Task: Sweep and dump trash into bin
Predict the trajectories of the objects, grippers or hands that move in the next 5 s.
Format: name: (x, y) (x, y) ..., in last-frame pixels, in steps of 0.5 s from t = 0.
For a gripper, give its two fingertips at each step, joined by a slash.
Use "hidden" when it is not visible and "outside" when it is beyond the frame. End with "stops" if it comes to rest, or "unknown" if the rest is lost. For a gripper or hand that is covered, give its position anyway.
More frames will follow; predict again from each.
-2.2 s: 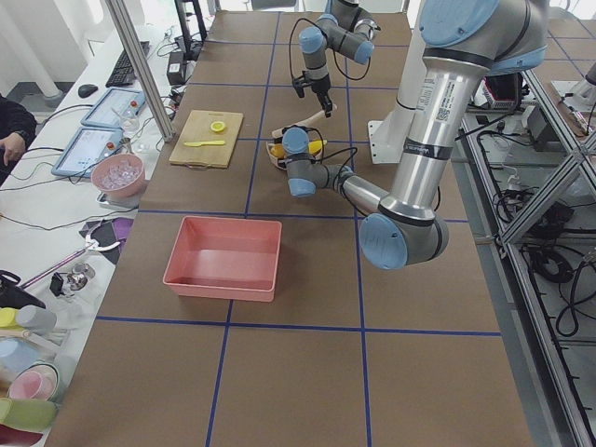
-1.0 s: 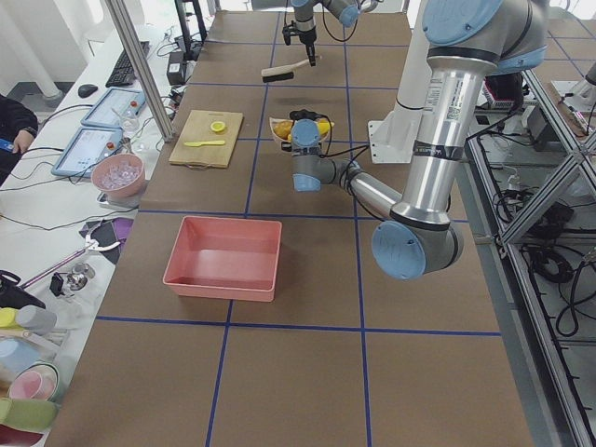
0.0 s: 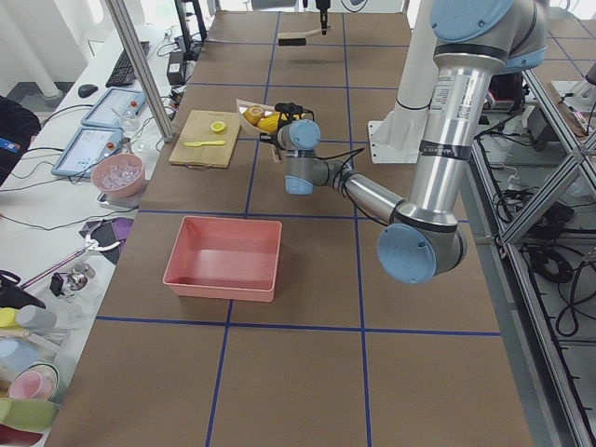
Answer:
beige hand brush with black bristles: (302, 36) (306, 39) (309, 41) stops
beige dustpan: (264, 123) (250, 127) (238, 131) (229, 134) (225, 146) (230, 172) (234, 197) (239, 209) (246, 198) (250, 189) (240, 187)
yellow corn cob: (276, 121) (264, 122) (253, 123) (243, 127) (235, 141) (233, 171) (230, 201) (224, 225) (215, 240) (207, 252) (209, 253)
yellow-brown toy potato: (253, 115) (240, 125) (228, 133) (218, 138) (216, 155) (224, 190) (232, 225) (242, 248) (256, 254) (267, 259) (266, 260)
knobbly toy ginger root: (270, 113) (259, 113) (247, 114) (235, 117) (226, 136) (221, 177) (216, 218) (215, 244) (222, 247) (228, 249) (229, 248)
pink rectangular bin: (224, 258) (224, 258) (224, 258) (224, 258) (224, 258) (224, 258) (224, 258) (226, 256) (229, 253) (231, 249) (232, 248)
robot's left gripper: (267, 140)/(276, 141) (263, 145)/(271, 143) (253, 152)/(261, 147) (245, 155)/(253, 150) (244, 160)/(250, 154) (244, 190)/(248, 180) (261, 214)/(259, 203) (274, 203)/(269, 194) (278, 187)/(271, 180) (276, 172)/(268, 168) (271, 175)/(265, 167)
robot's right gripper: (325, 34)/(325, 31) (331, 36)/(331, 34) (332, 38)/(332, 36) (332, 39)/(332, 36) (332, 39)/(332, 37) (332, 40)/(332, 37) (330, 40)/(330, 33) (318, 26)/(317, 19) (310, 7)/outside (311, 1)/outside (312, 0)/outside

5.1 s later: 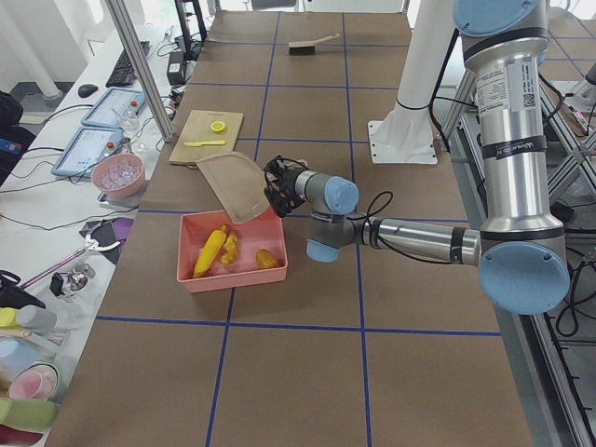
beige dustpan: (237, 186) (244, 176) (250, 165) (257, 155) (270, 155) (284, 155) (291, 153) stops
robot's left gripper: (270, 177)/(265, 168) (266, 177)/(269, 166) (263, 177)/(271, 171) (269, 178)/(277, 174) (262, 176)/(271, 175) (286, 168)/(294, 168) (296, 164)/(304, 164) (284, 166)/(292, 167) (285, 166)/(293, 166) (285, 163)/(293, 163) (285, 159)/(294, 159)

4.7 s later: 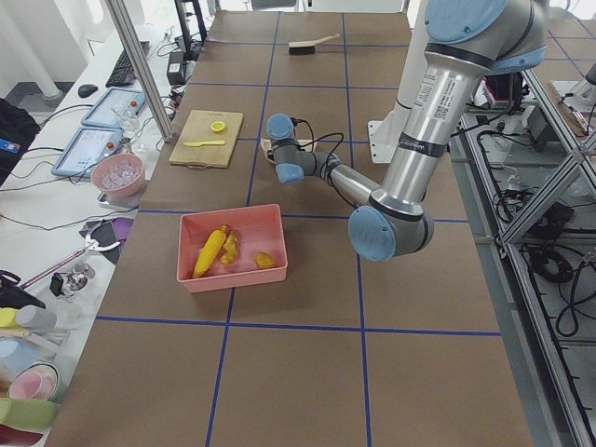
robot's left gripper: (285, 161)/(293, 161) (285, 159)/(294, 159) (285, 161)/(293, 162) (286, 162)/(294, 163) (286, 163)/(294, 163) (286, 164)/(294, 164) (284, 165)/(293, 166) (276, 165)/(298, 166) (259, 167)/(283, 169) (231, 177)/(257, 176) (221, 188)/(248, 186)

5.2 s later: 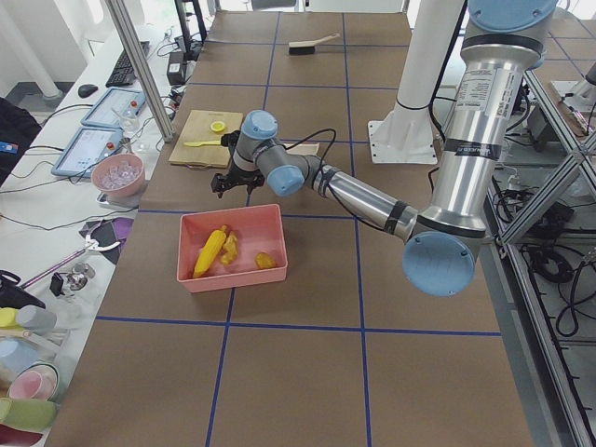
robot's left gripper: (220, 196)/(247, 193) (217, 223)/(244, 213) (236, 257)/(259, 236) (255, 285)/(275, 260) (263, 309)/(274, 279) (272, 324)/(276, 291) (274, 328)/(277, 294) (273, 326)/(277, 292) (272, 324)/(276, 290) (271, 322)/(275, 288) (269, 318)/(274, 285)

